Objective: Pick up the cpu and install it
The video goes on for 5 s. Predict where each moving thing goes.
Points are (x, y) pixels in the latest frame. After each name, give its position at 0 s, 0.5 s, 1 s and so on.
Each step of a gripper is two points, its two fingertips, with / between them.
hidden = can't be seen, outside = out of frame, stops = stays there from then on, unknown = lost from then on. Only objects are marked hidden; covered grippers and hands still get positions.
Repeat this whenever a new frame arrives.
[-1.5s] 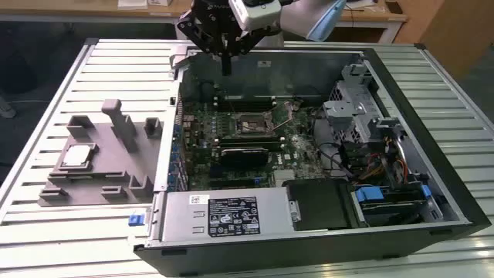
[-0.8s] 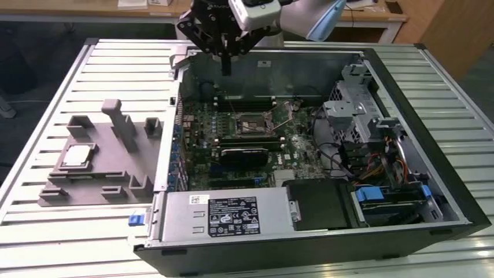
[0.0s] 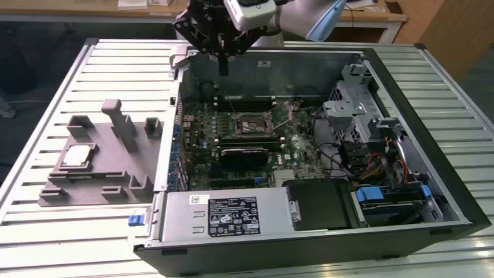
gripper: (225, 77)/(225, 77) (221, 77)/(221, 77) (216, 77)/(216, 77) (210, 77)/(210, 77) (204, 77)/(204, 77) (199, 77)/(198, 77) (192, 77)/(192, 77) (186, 77)/(186, 77) (180, 77)/(179, 77) (173, 77)/(173, 77) (167, 77)/(166, 77)

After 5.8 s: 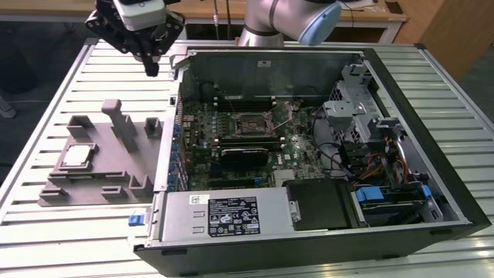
gripper: (157, 77)/(156, 77) (150, 77)/(150, 77) (144, 77)/(143, 77) (137, 77)/(137, 77) (131, 77)/(130, 77) (125, 77)/(124, 77) (119, 77)/(118, 77) (112, 79)/(111, 79) (106, 81)/(105, 81) (99, 83)/(99, 83) (94, 86)/(93, 86)

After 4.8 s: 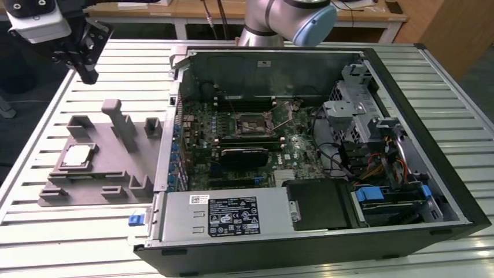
gripper: (96, 85)/(95, 85) (91, 87)/(91, 87) (89, 91)/(88, 91) (87, 95)/(87, 95) (85, 99)/(84, 99) (81, 103)/(81, 103) (79, 107)/(78, 107) (76, 111)/(76, 111) (74, 114)/(74, 114) stops

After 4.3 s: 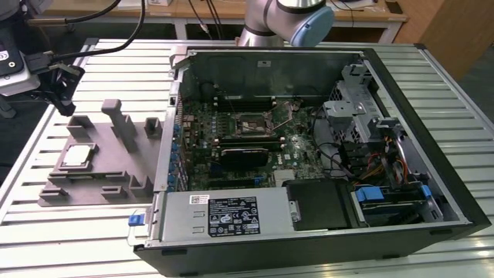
gripper: (74, 115)/(73, 115) (73, 115)/(73, 115) (73, 116)/(72, 116) (72, 117)/(72, 116) (72, 117)/(72, 117) (72, 118)/(72, 118) (72, 120)/(72, 120) (72, 121)/(71, 121) (71, 122)/(71, 122) (71, 124)/(71, 124) (71, 126)/(70, 126)

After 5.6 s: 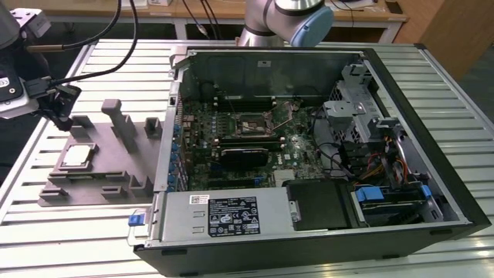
gripper: (71, 130)/(71, 130) (72, 133)/(72, 133) (73, 137)/(72, 137) (73, 141)/(72, 141) (73, 145)/(73, 145) (74, 148)/(74, 148) (75, 151)/(74, 151) (75, 153)/(75, 153) stops

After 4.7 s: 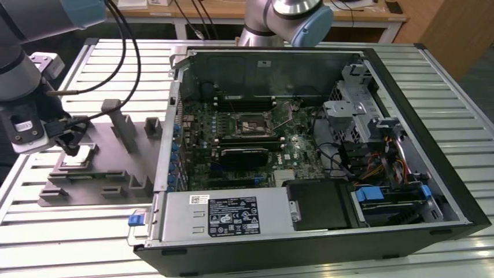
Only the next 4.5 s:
gripper: (78, 154)/(78, 154) (78, 154)/(78, 154) (79, 155)/(79, 155) (80, 156)/(79, 156) (80, 156)/(79, 156) (85, 156)/(74, 155) (89, 156)/(70, 155) (92, 156)/(65, 154) stops

